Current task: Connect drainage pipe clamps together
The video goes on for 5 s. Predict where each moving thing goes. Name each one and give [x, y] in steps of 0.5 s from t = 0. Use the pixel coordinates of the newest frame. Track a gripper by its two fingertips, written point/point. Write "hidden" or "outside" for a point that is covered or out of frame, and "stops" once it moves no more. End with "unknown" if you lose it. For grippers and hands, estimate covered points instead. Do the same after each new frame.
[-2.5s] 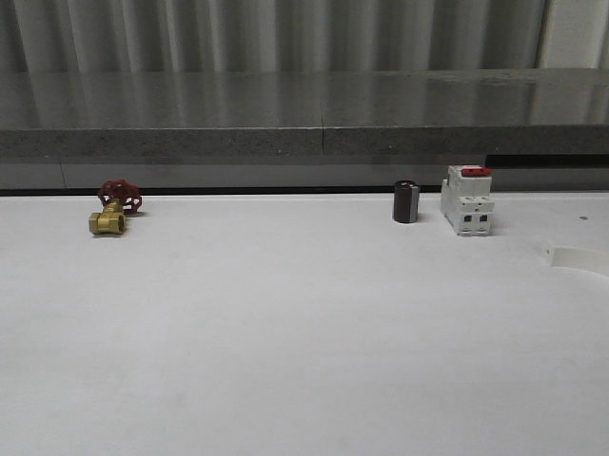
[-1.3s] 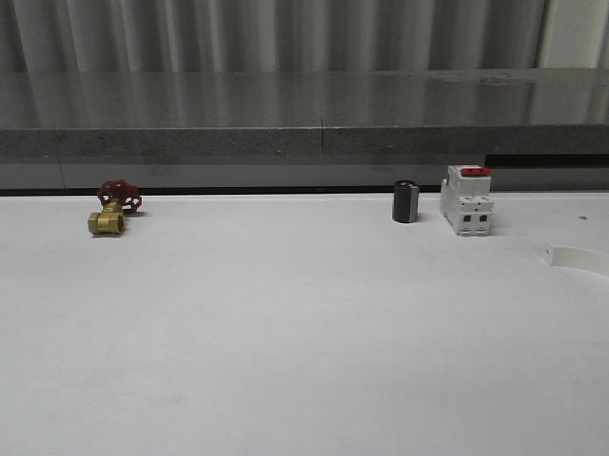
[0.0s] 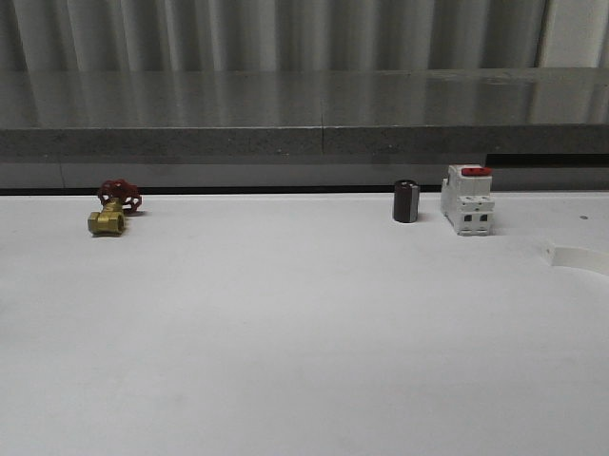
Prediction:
white half-ring pipe clamp: hidden hidden hidden hidden [157, 185] [216, 248] [241, 278] [240, 281] stops
robot's left gripper: outside outside outside outside [96, 196]/[112, 195] [187, 282]/[202, 280] [188, 299]/[229, 294] [184, 251]/[256, 245] [70, 75]/[145, 66] outside outside

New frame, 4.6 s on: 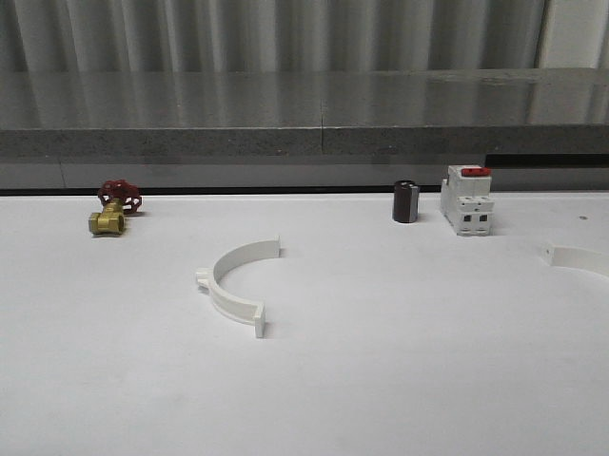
white half-ring pipe clamp: [603, 283] [603, 283] [603, 283] [603, 283] [603, 283] [603, 283] [603, 283] [603, 283] [599, 281] [587, 276] [463, 251]
robot's right gripper: outside outside outside outside outside outside outside outside outside outside [453, 234]/[475, 236]

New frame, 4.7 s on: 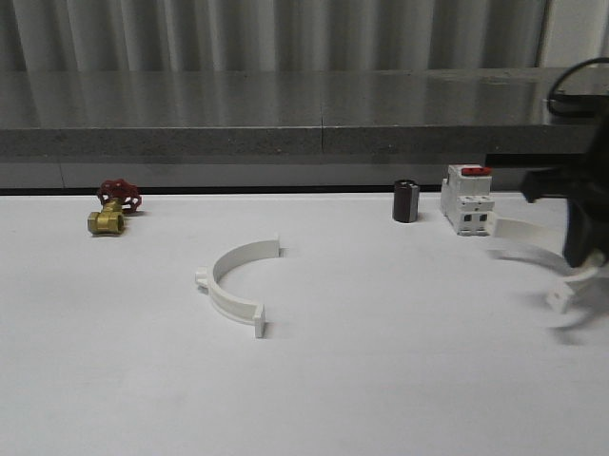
white half-ring pipe clamp: [552, 259] [403, 246] [347, 269] [328, 283] [313, 286] [305, 285] stops
robot's right gripper: [582, 270]/[604, 272] [425, 245]/[448, 246] [370, 264]/[392, 264] [351, 278]/[373, 280] [339, 284]/[360, 286] [331, 283]/[352, 285] [319, 282]/[362, 287] [312, 227]/[369, 231] [472, 101]/[546, 98] outside outside

